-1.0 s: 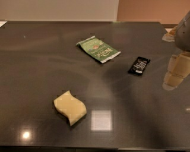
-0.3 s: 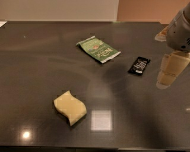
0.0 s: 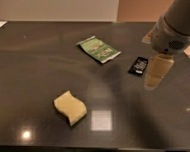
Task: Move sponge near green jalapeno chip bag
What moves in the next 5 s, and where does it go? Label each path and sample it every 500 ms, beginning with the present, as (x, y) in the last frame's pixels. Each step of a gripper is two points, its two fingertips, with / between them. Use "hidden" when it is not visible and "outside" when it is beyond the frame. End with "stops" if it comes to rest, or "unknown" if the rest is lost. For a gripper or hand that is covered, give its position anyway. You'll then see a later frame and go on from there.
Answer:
yellow sponge: (70, 108) (70, 108) (70, 108) (70, 108) (70, 108) (70, 108) (70, 108) (69, 103) (69, 96) (74, 77) (84, 58)
robot gripper: (149, 88)/(143, 41) (132, 96)/(124, 48) (118, 110)/(107, 59) (105, 119)/(90, 69) (95, 124)/(81, 75) (88, 127)/(74, 80) (82, 125)/(72, 91) (79, 115)/(75, 102) (79, 106)/(77, 96) (82, 88)/(80, 78) (91, 68)/(89, 59)

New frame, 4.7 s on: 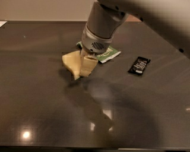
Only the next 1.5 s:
yellow sponge: (77, 64) (88, 54) (107, 52) (106, 58)
robot gripper: (84, 75)/(83, 66) (94, 65)/(93, 56) (111, 61)/(110, 53) (104, 67)/(107, 45)

